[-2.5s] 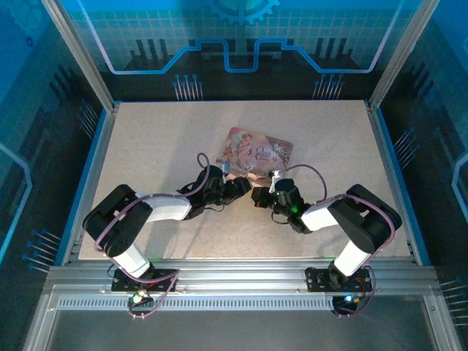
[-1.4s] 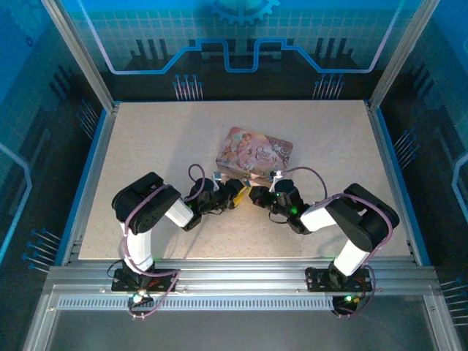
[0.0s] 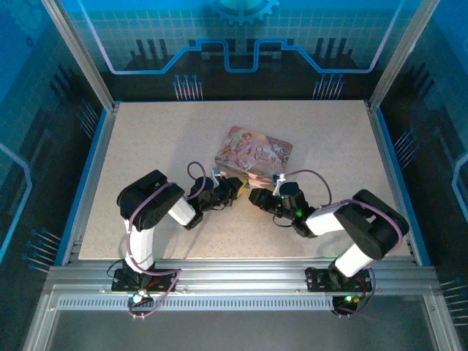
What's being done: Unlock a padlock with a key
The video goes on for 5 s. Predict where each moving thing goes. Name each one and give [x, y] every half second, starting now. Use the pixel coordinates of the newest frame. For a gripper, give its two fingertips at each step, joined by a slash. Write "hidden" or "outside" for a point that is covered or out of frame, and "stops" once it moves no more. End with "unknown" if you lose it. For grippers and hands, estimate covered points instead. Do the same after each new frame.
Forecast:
robot's right gripper: [251, 190]/[256, 193] [259, 187]/[275, 184] [244, 207]/[256, 189] [248, 201]/[253, 188] [246, 196]/[250, 186] [246, 192]/[249, 185] [246, 188]/[246, 187] stops

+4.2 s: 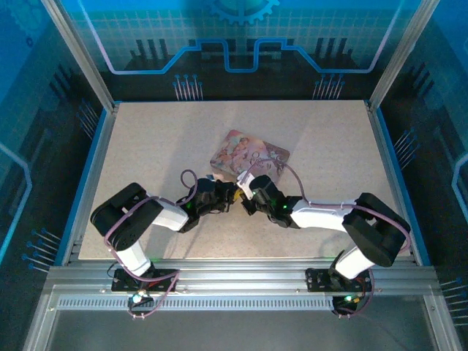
robot's left gripper: [240, 186]/[240, 185] [239, 186]/[239, 185] [239, 188]/[240, 183] [233, 186]/[236, 177] [210, 178]/[219, 168] [198, 182]/[212, 173] [188, 179]/[207, 169] [186, 171]/[205, 160] [202, 150]/[218, 144] [211, 159]/[222, 154] [208, 174]/[219, 170]
robot's right gripper: [245, 189]/[245, 189] [243, 189]/[244, 189] [242, 190]/[242, 190] [244, 194]/[244, 194] [249, 197]/[249, 197] [247, 193]/[247, 193] [249, 194]/[253, 196] [261, 197]/[271, 201] [271, 184]/[289, 192] [264, 173]/[282, 179] [259, 167]/[277, 170]

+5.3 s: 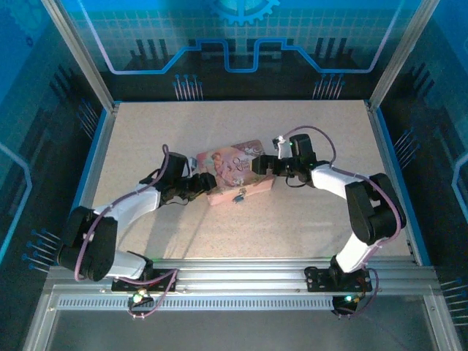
robot's left gripper: [205, 188]/[216, 182] [195, 183]/[209, 176] [206, 168]/[219, 163] [219, 172]/[232, 166] [219, 174]/[233, 169] stops
robot's right gripper: [252, 162]/[270, 165] [257, 155]/[276, 156] [253, 182]/[269, 179] [240, 192]/[254, 188] [237, 195]/[248, 192] [234, 191]/[243, 189] [233, 191]/[240, 189] [232, 192]/[239, 189] [233, 190]/[238, 189] [236, 190]/[237, 189] [238, 190]/[239, 190]

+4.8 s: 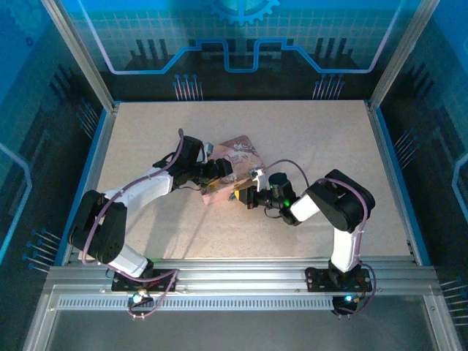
small blue padlock: [233, 195] [235, 195] [235, 195] [235, 195] [235, 195] [235, 194] [236, 192] [240, 192] [245, 191] [251, 192] [258, 198]
small silver key: [230, 199] [232, 200] [232, 200] [231, 200] [230, 200] [231, 199] [232, 198] [235, 197] [241, 196] [247, 197] [256, 204]
robot's left gripper: [219, 175]/[232, 170] [219, 176]/[232, 170] [219, 176]/[231, 170] [219, 176]/[231, 170] [219, 176]/[231, 170] [219, 176]/[231, 170] [219, 176]/[231, 170] [218, 175]/[231, 170] [215, 177]/[229, 172] [201, 172]/[217, 166] [179, 168]/[201, 161]
robot's right gripper: [237, 190]/[238, 189] [240, 190]/[240, 190] [240, 189]/[241, 189] [240, 189]/[240, 189] [239, 189]/[240, 189] [240, 188]/[240, 188] [242, 186]/[242, 187] [245, 186]/[245, 186] [251, 185]/[251, 185] [256, 184]/[256, 184] [261, 188]/[261, 188]

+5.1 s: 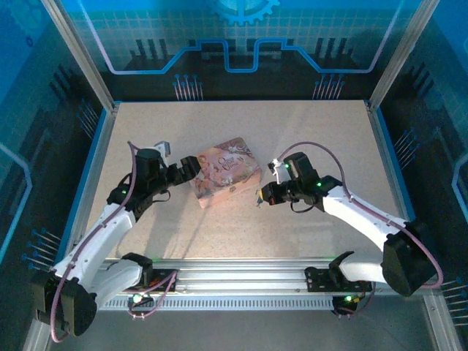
small blue padlock: [260, 199] [270, 219] [268, 224] stops
small silver key: [258, 205] [271, 227] stops
robot's left gripper: [173, 168]/[195, 161] [168, 172]/[190, 163] [166, 173]/[188, 164] [166, 173]/[188, 164] [166, 175]/[188, 165] [163, 168]/[185, 158] [157, 165]/[179, 153] [150, 161]/[174, 151] [144, 161]/[171, 154] [140, 166]/[166, 160] [145, 167]/[170, 163]
robot's right gripper: [263, 192]/[264, 192] [272, 213]/[272, 213] [267, 216]/[268, 216] [264, 216]/[267, 216] [262, 205]/[268, 204] [275, 181]/[288, 178] [296, 176]/[320, 174] [310, 169]/[337, 170] [315, 167]/[342, 170] [313, 165]/[339, 167] [308, 162]/[333, 162]

